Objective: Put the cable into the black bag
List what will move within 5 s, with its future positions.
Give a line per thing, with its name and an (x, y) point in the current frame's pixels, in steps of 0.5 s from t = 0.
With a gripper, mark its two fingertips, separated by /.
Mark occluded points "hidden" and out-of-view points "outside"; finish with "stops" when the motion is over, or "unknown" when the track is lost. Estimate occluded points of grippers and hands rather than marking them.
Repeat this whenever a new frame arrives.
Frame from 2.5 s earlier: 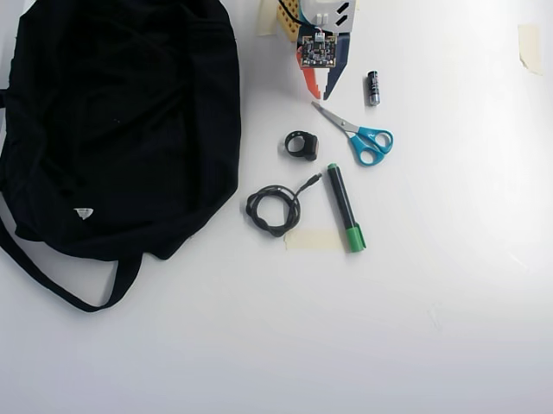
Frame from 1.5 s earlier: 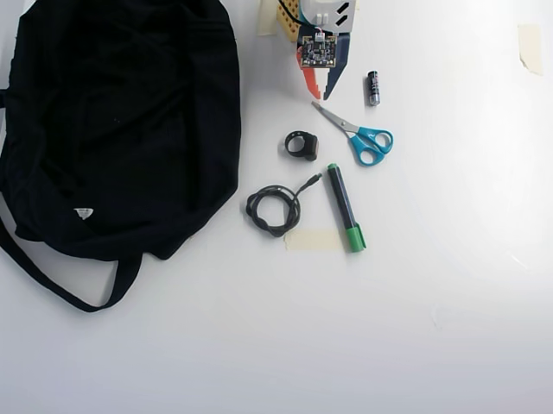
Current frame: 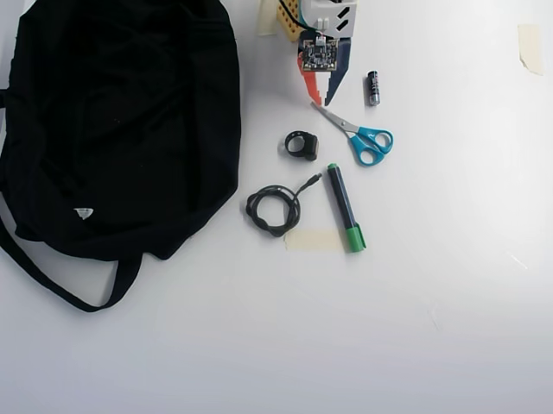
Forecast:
gripper: (325, 107)/(325, 107) (338, 130)/(338, 130) (354, 156)/(354, 156) (352, 213)/(352, 213) (338, 233)/(338, 233) (334, 233)/(333, 233) (329, 233)/(329, 233) (274, 209)/(274, 209) (274, 199)/(274, 199) (276, 206)/(273, 207) (282, 212)/(268, 214)

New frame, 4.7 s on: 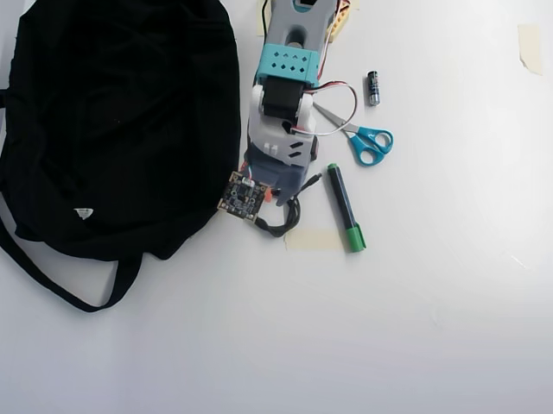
gripper: (277, 211)/(274, 211) (283, 210)/(265, 214) (283, 208)/(261, 212) (284, 205)/(262, 210) (285, 203)/(263, 209) (287, 203)/(265, 208) (287, 204)/(266, 209) (287, 202)/(266, 208) (279, 200)/(258, 206) stops

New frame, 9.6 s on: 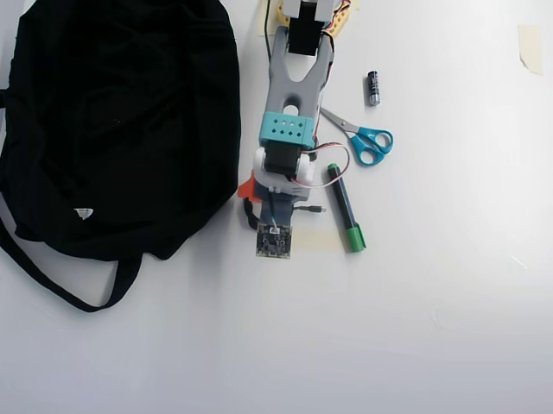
coiled black cable: (273, 209) (273, 207) (276, 205) (294, 215) (305, 211) (313, 207) (312, 210) (312, 210) (312, 210) (318, 210) (325, 211)
gripper: (286, 204)/(257, 217) (287, 201)/(259, 215) (287, 199)/(259, 213) (287, 200)/(270, 209) (287, 200)/(286, 201) (287, 201)/(260, 214) (297, 209)/(269, 224) (299, 212)/(271, 227) (299, 210)/(272, 225) (299, 210)/(292, 214) (299, 210)/(297, 210)

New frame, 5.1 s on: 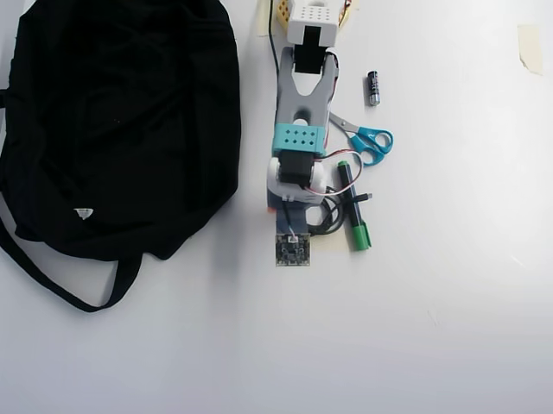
coiled black cable: (324, 211) (322, 213) (300, 212) (243, 198) (138, 131) (115, 96) (120, 98) stops
gripper: (296, 210)/(295, 210) (291, 210)/(290, 210) (268, 208)/(267, 208) (213, 190)/(212, 190) (128, 120)/(126, 119) (113, 78)/(110, 76) (160, 130)/(145, 125) (284, 132)/(283, 132) (314, 103)/(314, 104) (324, 97)/(324, 97) (323, 93)/(323, 93)

